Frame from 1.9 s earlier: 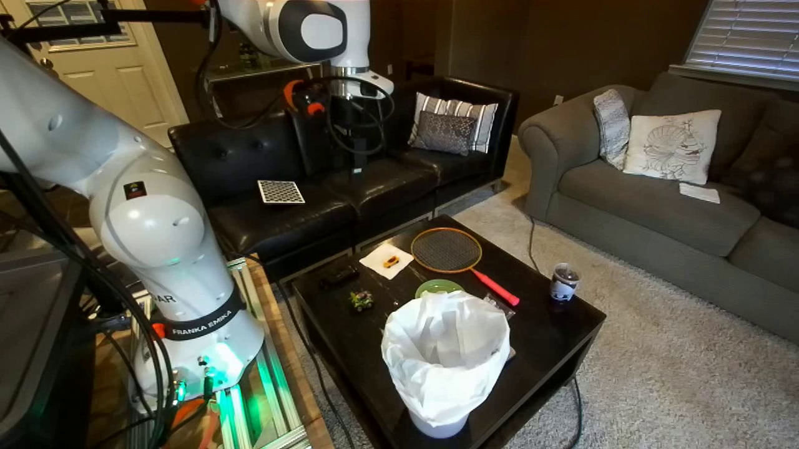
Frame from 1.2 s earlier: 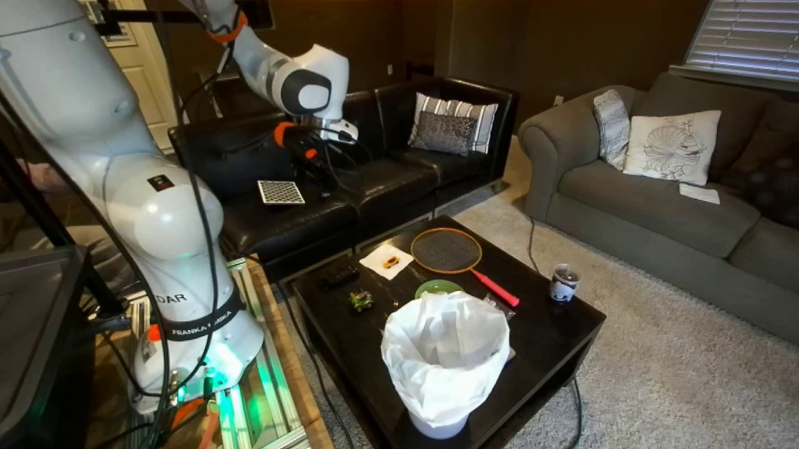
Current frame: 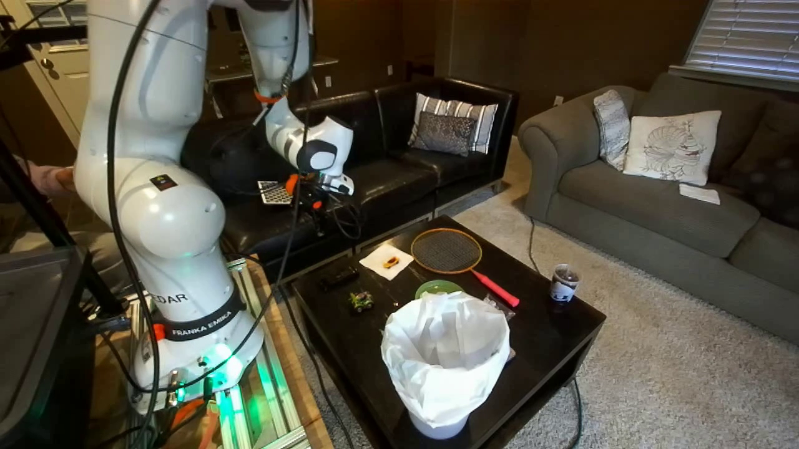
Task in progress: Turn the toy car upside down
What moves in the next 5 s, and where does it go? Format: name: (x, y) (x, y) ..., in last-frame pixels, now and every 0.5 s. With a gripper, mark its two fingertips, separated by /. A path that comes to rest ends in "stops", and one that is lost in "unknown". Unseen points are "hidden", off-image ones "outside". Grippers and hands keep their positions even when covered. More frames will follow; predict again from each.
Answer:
gripper: (317, 239)/(298, 224) (341, 263)/(324, 249) (360, 275)/(345, 264) (362, 280)/(348, 268) (380, 293)/(368, 282) (380, 302)/(369, 290) (379, 299)/(369, 286) (373, 304)/(363, 290) (376, 305)/(366, 291) (375, 304)/(368, 295) (379, 294)/(372, 285)

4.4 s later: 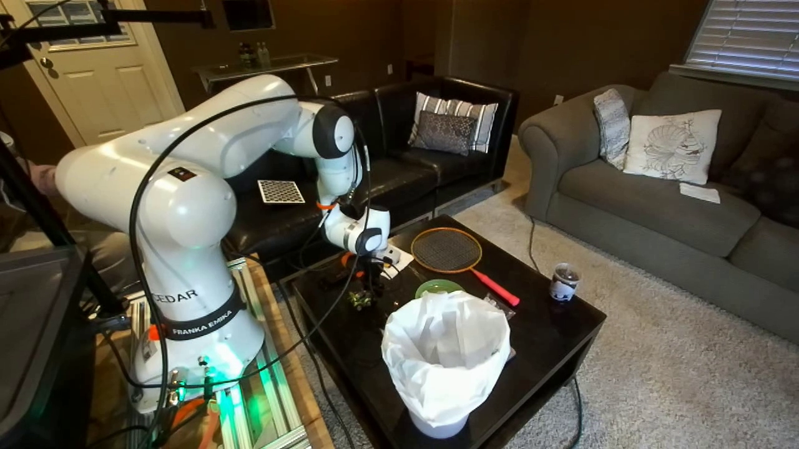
green and black toy car: (361, 299) (363, 296) (371, 278) (381, 270) (381, 283) (383, 286) (386, 288) (382, 288) (379, 288) (381, 287) (385, 284)
gripper: (375, 304)/(368, 294) (378, 300)/(371, 291) (385, 279)/(378, 268) (393, 271)/(386, 260) (389, 279)/(381, 268) (387, 279)/(380, 268) (395, 281)/(389, 270) (389, 280)/(383, 269) (384, 284)/(379, 272) (383, 283)/(378, 271) (374, 286)/(368, 273)

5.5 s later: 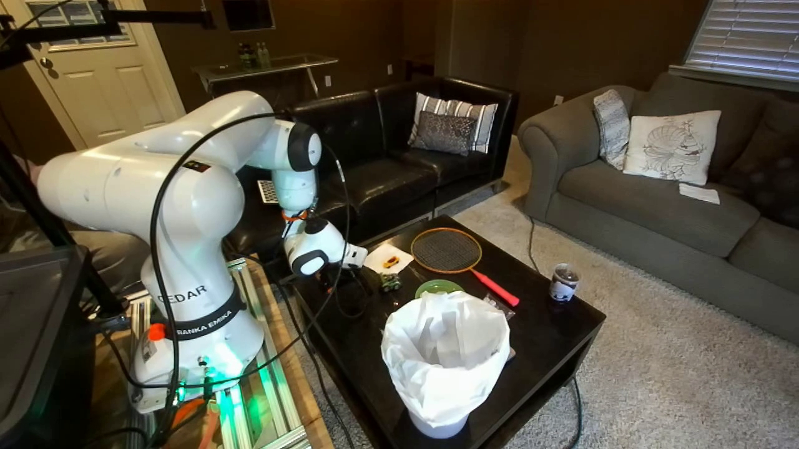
gripper: (372, 293)/(364, 278) (386, 291)/(377, 277) (402, 285)/(392, 271) (404, 277)/(394, 263) (406, 277)/(396, 264) (408, 276)/(397, 263) (404, 280)/(398, 273) (401, 278)/(397, 274) (401, 280)/(391, 274) (407, 282)/(397, 273) (406, 286)/(399, 273)

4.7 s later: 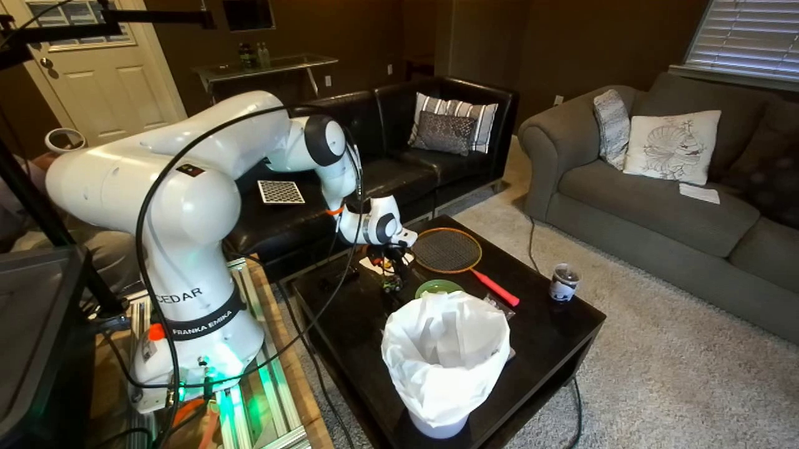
green and black toy car: (391, 283) (389, 282) (388, 281) (389, 280) (390, 281) (387, 284) (382, 286) (374, 287) (368, 287) (362, 288) (357, 289)
gripper: (407, 285)/(399, 274) (403, 286)/(397, 272) (402, 283)/(397, 274) (403, 280)/(398, 271) (399, 277)/(393, 267) (396, 278)/(389, 267) (387, 277)/(380, 266) (376, 281)/(370, 270) (372, 281)/(366, 270) (367, 281)/(362, 270) (353, 296)/(349, 284)

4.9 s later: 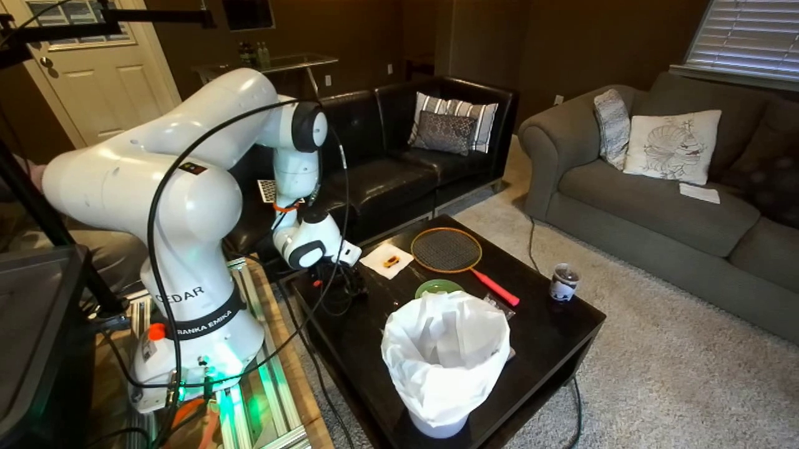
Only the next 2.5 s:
gripper: (355, 293)/(351, 281) (352, 297)/(348, 285) (364, 306)/(357, 291) (367, 292)/(359, 277) (372, 280)/(364, 265) (369, 264)/(358, 251)

